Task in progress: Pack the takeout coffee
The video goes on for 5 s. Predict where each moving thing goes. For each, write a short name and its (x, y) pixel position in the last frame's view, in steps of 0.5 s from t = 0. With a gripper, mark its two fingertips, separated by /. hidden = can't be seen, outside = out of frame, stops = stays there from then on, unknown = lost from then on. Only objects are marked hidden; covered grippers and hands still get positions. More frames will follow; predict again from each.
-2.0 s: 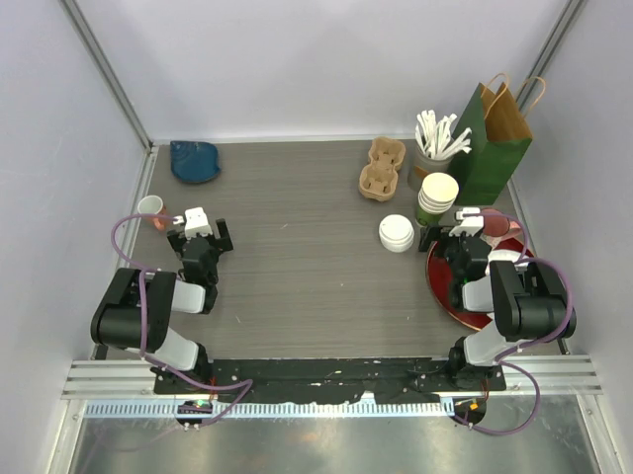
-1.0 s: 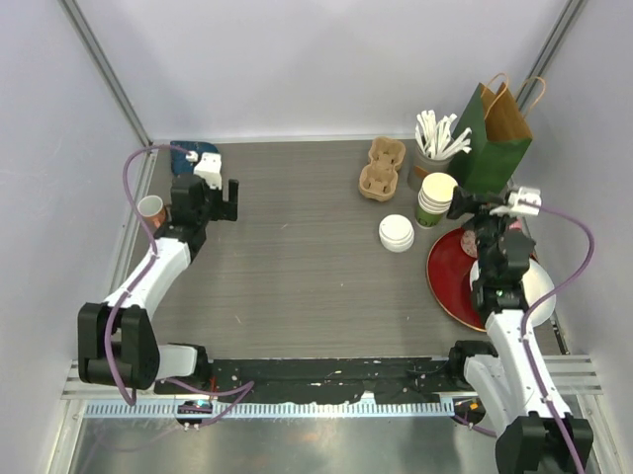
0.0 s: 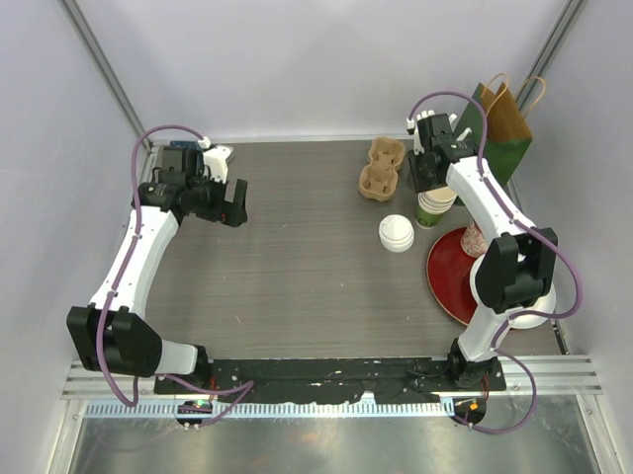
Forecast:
green paper cup: (437, 198) (439, 199) (428, 196) (363, 206) (307, 217) (299, 230) stops
robot's left gripper: (214, 208)/(246, 218) (214, 209)/(246, 218) (214, 209)/(246, 219) (211, 209)/(243, 218) (193, 207)/(227, 213) (191, 207)/(226, 213) (191, 208)/(226, 214) (194, 209)/(228, 215) stops
robot's right gripper: (420, 191)/(429, 188) (425, 193)/(426, 193) (431, 182)/(432, 182) (387, 141)/(387, 141) (301, 224)/(301, 224) (291, 238)/(291, 238) (283, 238)/(291, 212) (411, 182)/(435, 174) (421, 195)/(434, 192) (421, 198)/(426, 197) (424, 197)/(424, 197)

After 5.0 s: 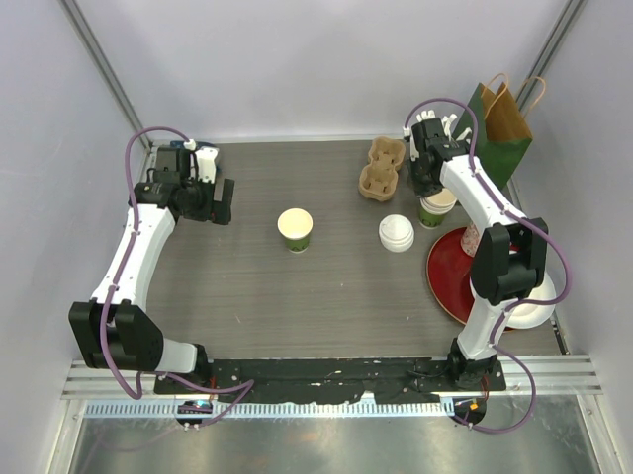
green paper cup: (437, 203) (442, 200) (449, 194) hidden (352, 230) (347, 232) stops
robot's right gripper: (424, 197)/(424, 197) (428, 196)/(428, 196) (444, 174)/(444, 174) (366, 182)/(366, 182) (349, 234)/(349, 234) (340, 240)/(340, 240) (334, 238)/(344, 223) (378, 206)/(387, 203) (379, 233)/(388, 228) stops

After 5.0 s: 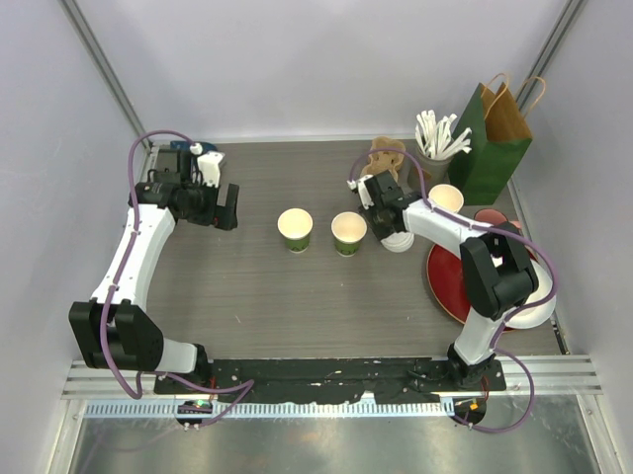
white plastic cup lid: (397, 229) (400, 232) (399, 228) hidden hidden (400, 228) (400, 228) hidden (329, 207) hidden (294, 177)
robot's left gripper: (203, 216)/(235, 223) (205, 217)/(237, 225) (205, 217)/(237, 225) (205, 218)/(237, 225) (206, 219)/(238, 226) (207, 219)/(238, 227) (207, 219)/(238, 227) (207, 220)/(238, 228) (208, 221)/(239, 228) (208, 222)/(239, 229) (220, 173)/(247, 177)
robot's right gripper: (379, 234)/(385, 231) (383, 230)/(383, 230) (385, 224)/(385, 224) (381, 240)/(391, 233) (383, 234)/(391, 229) (385, 236)/(389, 233) (388, 235)/(391, 233) (389, 222)/(392, 220) (338, 191)/(339, 191) (314, 213)/(314, 213) (341, 191)/(342, 190)

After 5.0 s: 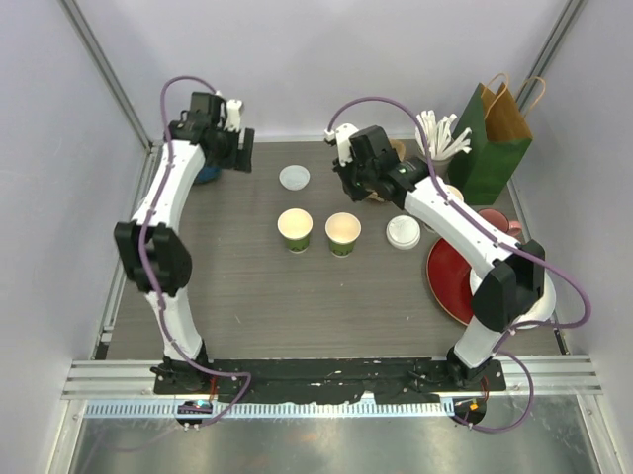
white plastic cup lid: (294, 177) (294, 177) (292, 177) (288, 178) hidden hidden (258, 231) (261, 264) (266, 272) (269, 277) (268, 278)
robot's left gripper: (225, 166)/(251, 169) (259, 174)/(281, 173) (266, 178)/(285, 177) (270, 178)/(270, 178) (228, 116)/(228, 116) (205, 173)/(205, 173) (259, 235)/(259, 235) (259, 274)/(259, 274) (264, 284)/(264, 284) stops
robot's right gripper: (344, 191)/(346, 190) (359, 198)/(364, 196) (367, 204)/(371, 201) (369, 203)/(373, 201) (353, 196)/(364, 190) (340, 192)/(356, 180) (312, 217)/(324, 199) (292, 235)/(293, 214) (277, 252)/(271, 229) (271, 262)/(264, 240) (264, 272)/(255, 251)

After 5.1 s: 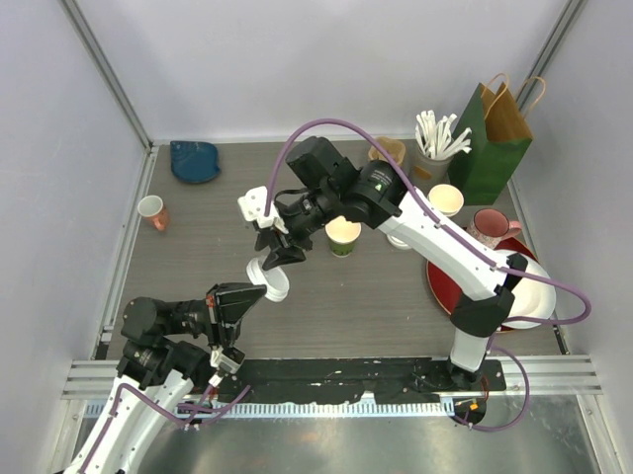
white plastic cup lid: (268, 278) (260, 254) (257, 251) (260, 249) (256, 248) (263, 249) hidden hidden (343, 205) hidden hidden
robot's left gripper: (267, 286)/(267, 286) (259, 264)/(259, 264) (256, 261)/(256, 261) (258, 260)/(259, 260) (260, 258)/(260, 258) (261, 257)/(262, 256) (257, 249)/(257, 249) (233, 214)/(228, 232) (205, 196)/(223, 224) (218, 211)/(246, 221) (226, 210)/(255, 217)
robot's right gripper: (263, 270)/(255, 252) (290, 258)/(288, 233) (294, 257)/(288, 230) (277, 268)/(271, 250) (269, 264)/(267, 259) (273, 259)/(273, 259) (291, 246)/(291, 246) (329, 226)/(329, 226) (350, 222)/(350, 222) (348, 225)/(348, 225) (346, 229)/(346, 229)

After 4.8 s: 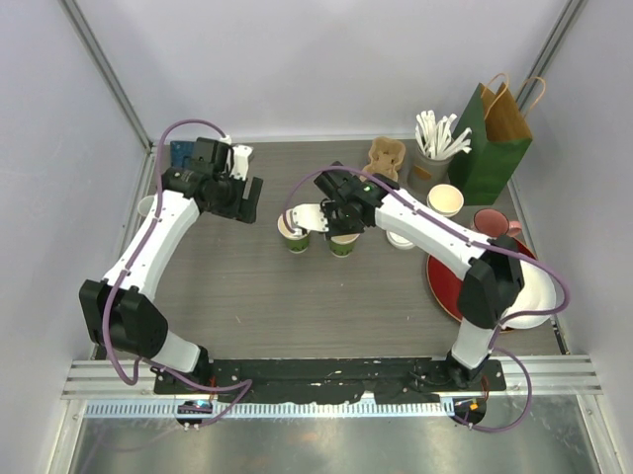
robot's right gripper: (347, 227)/(347, 227) (346, 229)/(346, 229) (342, 230)/(342, 230) (344, 236)/(344, 236) (343, 235)/(343, 235) (345, 238)/(345, 238) (343, 242)/(343, 242) (343, 243)/(343, 243) stops

